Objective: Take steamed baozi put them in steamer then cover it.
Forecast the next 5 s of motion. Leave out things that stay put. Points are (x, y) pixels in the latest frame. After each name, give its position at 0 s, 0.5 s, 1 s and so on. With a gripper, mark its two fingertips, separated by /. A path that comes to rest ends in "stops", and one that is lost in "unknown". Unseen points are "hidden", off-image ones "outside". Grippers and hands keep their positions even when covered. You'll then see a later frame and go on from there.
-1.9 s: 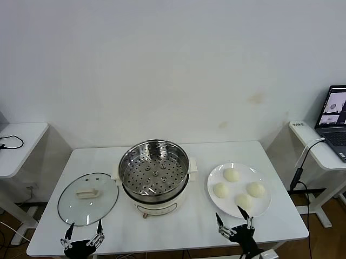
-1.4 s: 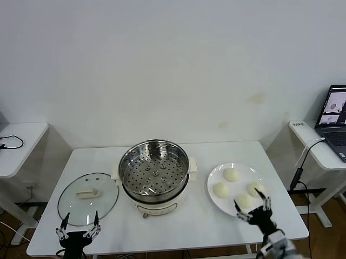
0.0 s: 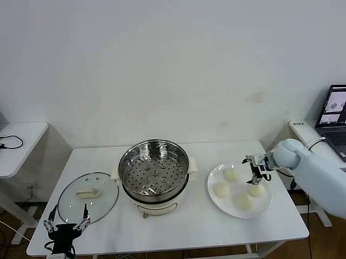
white baozi: (231, 175) (231, 175) (231, 175) (232, 173) (231, 164) (217, 143) (183, 135) (156, 148) (151, 155) stops
robot's left gripper: (57, 206)/(85, 204) (54, 204)/(83, 203) (52, 204)/(81, 202) (52, 203)/(81, 201) (52, 202)/(81, 200) (51, 199)/(80, 198) (48, 197)/(77, 197) (44, 199)/(74, 198) (42, 199)/(72, 197) (42, 198)/(73, 196) (44, 195)/(75, 194)
robot's right gripper: (240, 166)/(244, 183) (235, 167)/(239, 183) (232, 168)/(236, 182) (234, 169)/(237, 180) (234, 156)/(237, 167) (212, 128)/(215, 140) (168, 132)/(175, 144) (149, 147)/(160, 155) (147, 151)/(158, 156) (146, 147)/(162, 154) (154, 136)/(170, 150)

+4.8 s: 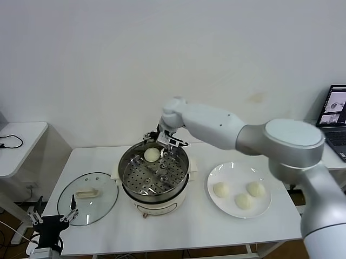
white baozi: (221, 190) (221, 190) (221, 190) (221, 190) (221, 190) (221, 190) (214, 180) (203, 163) (192, 147) (159, 151) (139, 164)
robot's left gripper: (42, 196)/(73, 195) (45, 193)/(76, 192) (46, 192)/(77, 191) (46, 192)/(76, 192) (44, 194)/(74, 193) (44, 195)/(74, 194) (43, 194)/(73, 194) (45, 192)/(75, 191) (44, 188)/(74, 187) (38, 188)/(69, 187) (37, 187)/(68, 186)
robot's right gripper: (147, 141)/(164, 151) (180, 136)/(192, 153) (219, 156)/(228, 175) (226, 173)/(233, 191) (221, 180)/(228, 198) (220, 184)/(226, 198) (221, 182)/(226, 194) (221, 160)/(225, 173) (190, 137)/(193, 152) (153, 149)/(156, 164) (138, 161)/(141, 175)

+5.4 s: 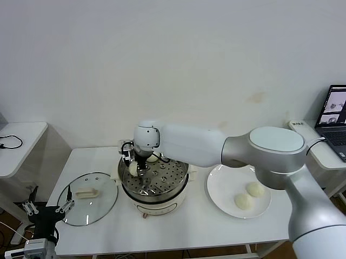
white baozi: (244, 201) (244, 201) (244, 201) (244, 201) (244, 201) (244, 201) (243, 200) (245, 194) (233, 165) (206, 163) (175, 169)
robot's left gripper: (37, 187)/(69, 186) (36, 186)/(68, 185) (43, 185)/(74, 184) (48, 188)/(79, 188) (48, 190)/(78, 190) (45, 190)/(76, 190) (46, 190)/(76, 190) (46, 188)/(76, 188) (47, 187)/(77, 187) (44, 187)/(75, 187) (40, 187)/(71, 186)
robot's right gripper: (137, 160)/(139, 176) (144, 150)/(149, 169) (195, 149)/(204, 168) (237, 171)/(247, 191) (247, 189)/(257, 208) (245, 193)/(253, 212) (241, 194)/(247, 209) (242, 186)/(247, 200) (231, 154)/(236, 169) (191, 139)/(197, 153) (155, 156)/(165, 169)

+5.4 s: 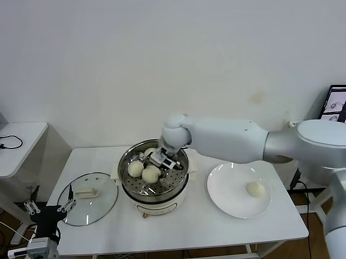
white baozi: (151, 174) (149, 179) (148, 182) stops
white baozi: (256, 189) (256, 189) (256, 189) (256, 189) (256, 189) (256, 189) (256, 189) (256, 187) (256, 183) (238, 155) (198, 142)
robot's left gripper: (38, 187)/(70, 185) (39, 187)/(70, 185) (39, 184)/(70, 183) (44, 180)/(75, 181) (49, 182)/(79, 182) (47, 184)/(78, 184) (45, 185)/(76, 185) (45, 185)/(76, 185) (45, 184)/(76, 184) (47, 182)/(78, 182) (45, 181)/(76, 181)
robot's right gripper: (144, 171)/(158, 181) (141, 178)/(158, 186) (143, 168)/(162, 179) (183, 148)/(195, 167) (236, 161)/(242, 180) (257, 176)/(262, 195) (257, 179)/(261, 197) (254, 182)/(257, 197) (255, 177)/(258, 190) (235, 147)/(238, 161) (195, 136)/(197, 151)

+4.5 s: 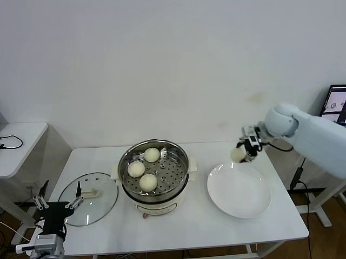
white baozi: (238, 155) (198, 142) (187, 151) (175, 160) (167, 167) stops
robot's left gripper: (47, 182)/(78, 182) (45, 181)/(76, 181) (40, 182)/(71, 182) (39, 181)/(71, 181) (39, 181)/(70, 181) (39, 181)/(71, 180) (42, 183)/(73, 183) (45, 183)/(73, 187) (56, 186)/(71, 198) (74, 189)/(80, 202) (80, 181)/(84, 194)
robot's right gripper: (235, 147)/(238, 161) (195, 136)/(197, 151) (169, 152)/(170, 166) (167, 161)/(168, 175) (167, 155)/(168, 174) (168, 143)/(165, 163) (177, 122)/(164, 140) (220, 136)/(201, 145) (266, 174)/(244, 176) (285, 193)/(262, 192) (289, 201)/(265, 199)

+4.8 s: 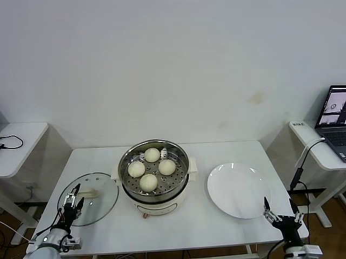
glass lid with cream handle: (88, 199) (88, 199) (88, 199) (87, 198) (83, 196) (66, 190) (69, 175) (100, 166) (130, 163) (147, 166) (154, 168)
robot's left gripper: (78, 185)/(83, 198) (80, 177)/(84, 191) (81, 173)/(85, 187) (83, 178)/(85, 185) (81, 179)/(82, 180) (64, 172)/(65, 174) (57, 154)/(58, 156) (96, 144)/(96, 145) (125, 141)/(125, 142) (143, 144)/(144, 145) (152, 145)/(152, 147)
robot's right gripper: (289, 199)/(265, 197) (290, 203)/(266, 200) (288, 206)/(265, 203) (284, 206)/(261, 204) (279, 205)/(257, 203) (274, 203)/(251, 203) (269, 202)/(247, 204) (267, 207)/(244, 210) (260, 211)/(238, 214) (255, 214)/(234, 219) (254, 216)/(233, 220)

